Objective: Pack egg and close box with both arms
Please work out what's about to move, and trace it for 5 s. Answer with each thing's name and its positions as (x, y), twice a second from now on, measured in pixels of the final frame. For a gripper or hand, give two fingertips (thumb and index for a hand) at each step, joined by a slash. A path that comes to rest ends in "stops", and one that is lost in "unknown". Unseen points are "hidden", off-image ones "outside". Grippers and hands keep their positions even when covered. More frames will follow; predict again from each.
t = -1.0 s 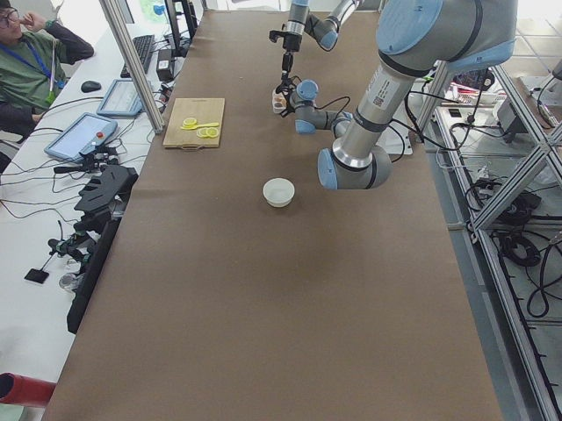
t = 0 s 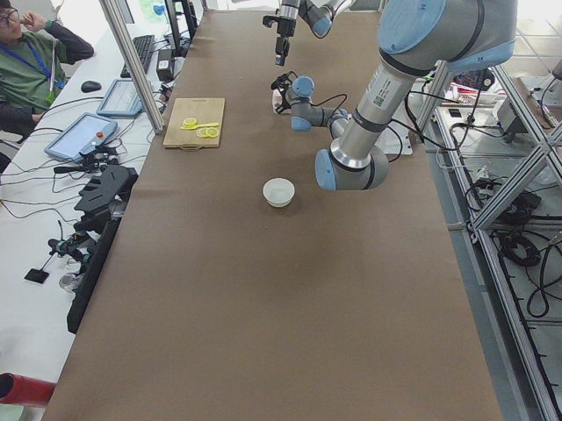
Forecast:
green-handled reacher stick: (53, 75) (53, 75) (53, 75) (53, 75) (53, 74) (53, 73) (53, 69) (53, 69) (53, 68) (51, 64) (46, 59)
human hand on the left: (44, 115)/(42, 120) (44, 115)/(42, 120) (44, 115)/(42, 120) (44, 115)/(42, 120) (44, 115)/(42, 120) (44, 115)/(42, 120) (45, 114)/(43, 119) (46, 111)/(45, 116) (48, 108)/(47, 113) (45, 99)/(46, 103) (39, 83)/(43, 87)
human hand on the right: (25, 25)/(18, 20) (25, 25)/(18, 21) (25, 25)/(18, 21) (24, 24)/(17, 20) (23, 20)/(16, 14) (22, 15)/(16, 8) (31, 11)/(26, 5) (31, 13)/(26, 8) (30, 16)/(25, 11) stops
robot's left gripper: (282, 109)/(283, 108) (269, 120)/(280, 111) (265, 117)/(278, 105) (259, 115)/(272, 102) (230, 134)/(246, 121) (207, 169)/(226, 155) (205, 223)/(226, 205) (218, 268)/(237, 245) (234, 285)/(249, 257) (239, 285)/(254, 257) (245, 289)/(260, 261)
robot's right gripper: (277, 67)/(281, 68) (275, 60)/(280, 61) (272, 48)/(278, 47) (268, 40)/(273, 35) (264, 24)/(266, 14) (272, 6)/outside (291, 4)/outside (294, 4)/outside (287, 1)/outside stops

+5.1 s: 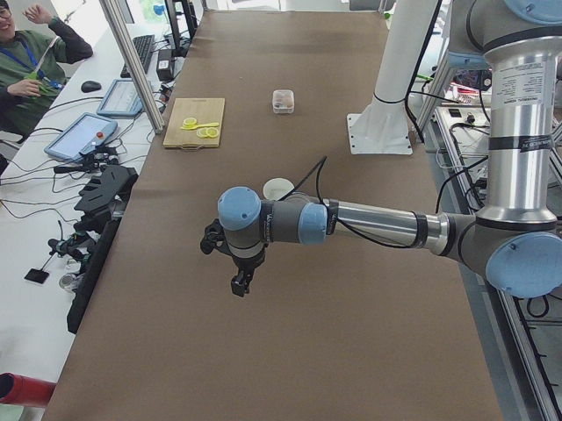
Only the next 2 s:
human hand on the left: (39, 81)/(42, 85) (34, 76)/(38, 81) (29, 72)/(34, 76) (25, 68)/(32, 73) (25, 68)/(32, 74)
robot's left gripper: (247, 290)/(261, 262) (253, 295)/(267, 266) (257, 297)/(270, 268) stops

